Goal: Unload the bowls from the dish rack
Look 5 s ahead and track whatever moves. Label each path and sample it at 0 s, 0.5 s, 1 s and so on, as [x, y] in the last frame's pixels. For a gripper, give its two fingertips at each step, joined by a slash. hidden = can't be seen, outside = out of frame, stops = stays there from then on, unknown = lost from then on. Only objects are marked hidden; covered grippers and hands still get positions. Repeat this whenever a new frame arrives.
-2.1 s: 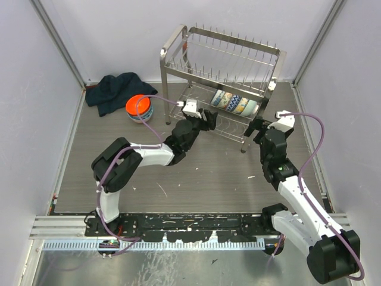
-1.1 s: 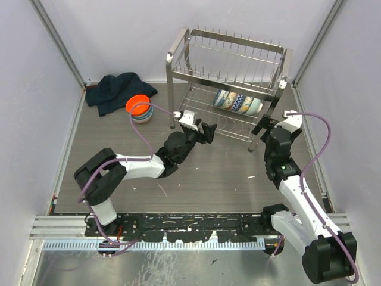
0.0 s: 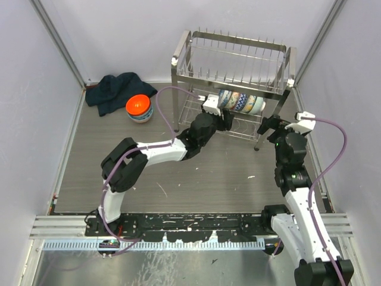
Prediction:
robot's left gripper: [221, 111]/[234, 114] [219, 108]/[231, 108] [215, 103]/[225, 103] [218, 101]/[227, 101] [218, 95]/[225, 95] [220, 94]/[225, 95] [221, 106]/[226, 106] [220, 114]/[227, 115] [194, 117]/[213, 118] [170, 111]/[189, 113] [162, 102]/[177, 105]
robot's right gripper: [265, 118]/[286, 126] [265, 120]/[287, 127] [265, 120]/[287, 127] [265, 120]/[287, 127] [265, 120]/[287, 127] [266, 120]/[287, 127] [266, 120]/[288, 128] [263, 120]/[285, 128] [261, 122]/[282, 129] [259, 122]/[280, 130] [258, 122]/[278, 130]

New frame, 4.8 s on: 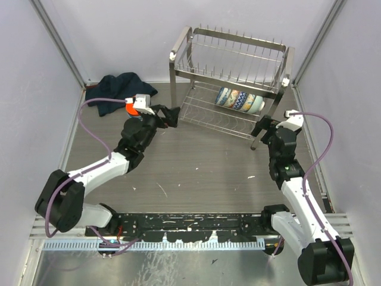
metal dish rack: [230, 85] [230, 85] [233, 88] [237, 90] [241, 93] [244, 95] [246, 97] stops
blue and white floral bowl: [223, 97] [223, 97] [224, 100] [225, 102] [226, 105] [226, 107] [227, 108] stops
cream bowl with orange flowers: [231, 98] [231, 98] [233, 101] [234, 103] [236, 105] [236, 107] stops
blue zigzag bowl: [240, 100] [240, 100] [242, 102] [243, 104] [245, 106] [246, 107] stops
yellow dotted bowl with blue rim: [248, 102] [248, 102] [250, 104] [252, 105] [254, 107] [255, 107] stops
pale green bowl: [257, 104] [257, 104] [259, 105] [261, 106] [262, 107] [264, 107] stops
robot's left gripper: [161, 105]/[179, 107] [166, 97]/[178, 101] [175, 94]/[184, 99] [178, 96]/[187, 102] [193, 112]/[203, 121] [206, 124]/[216, 135] [204, 129]/[217, 140] [181, 122]/[196, 133] [162, 115]/[177, 121] [183, 102]/[194, 109] [194, 106]/[203, 113]
robot's right gripper: [258, 123]/[279, 130] [257, 122]/[278, 129] [258, 121]/[278, 129] [262, 120]/[282, 129] [266, 119]/[286, 129] [270, 119]/[291, 129] [271, 120]/[292, 130] [270, 119]/[291, 130] stops

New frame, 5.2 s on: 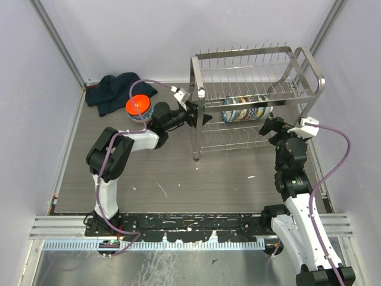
robot's left gripper: [203, 107]/[212, 115] [212, 111]/[220, 120] [219, 110]/[227, 119] [223, 110]/[231, 118] [226, 109]/[234, 116] [229, 111]/[235, 117] [234, 114]/[234, 115] stops

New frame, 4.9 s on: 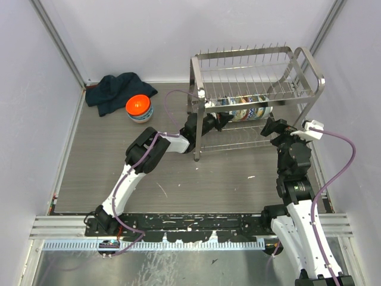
blue and white floral bowl: [226, 108] [225, 108] [225, 108] [225, 108] [227, 109] [229, 109] [232, 107] [231, 106] [225, 106] [219, 107] [213, 110]
robot's left gripper: [232, 114]/[232, 114] [231, 114]/[231, 114] [232, 113]/[232, 113] [232, 113]/[232, 113] [233, 113]/[233, 113] [235, 116]/[235, 116] [236, 115]/[236, 115] [233, 117]/[233, 117] [228, 114]/[228, 114] [222, 116]/[222, 116] [215, 118]/[215, 118]

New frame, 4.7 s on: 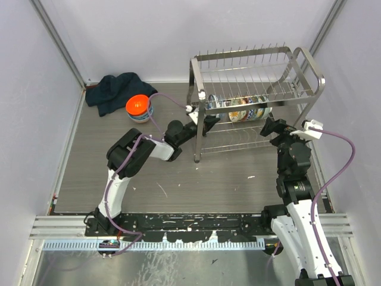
blue and white floral bowl: [216, 107] [210, 112] [195, 114] [180, 113] [171, 107] [169, 105] [169, 107] [169, 110] stops
robot's left gripper: [219, 117]/[219, 117] [211, 121]/[211, 121] [199, 127]/[199, 127] [185, 125]/[185, 125] [182, 114]/[182, 114] [179, 112]/[179, 112] [176, 114]/[176, 114] [175, 117]/[175, 117] [175, 117]/[175, 117] [173, 116]/[175, 118] [171, 115]/[178, 119]

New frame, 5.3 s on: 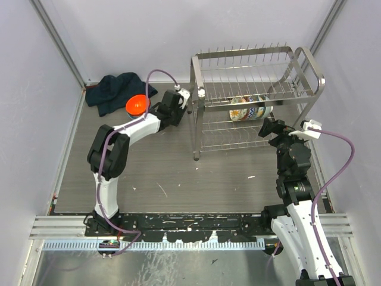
metal dish rack: [249, 99] [249, 99] [249, 99] [250, 99] [256, 103] stops
robot's left gripper: [170, 115]/[177, 119] [166, 110]/[175, 113] [175, 121]/[185, 123] [191, 122]/[200, 125] [205, 133]/[214, 137] [203, 129]/[214, 135] [218, 126]/[227, 135] [227, 122]/[234, 131] [232, 117]/[239, 125] [237, 113]/[243, 121] [242, 112]/[248, 120]
robot's right gripper: [267, 118]/[287, 126] [257, 120]/[278, 126] [231, 125]/[252, 125] [237, 125]/[260, 127] [246, 125]/[268, 129] [254, 126]/[277, 131] [264, 126]/[288, 133] [267, 127]/[291, 135] stops

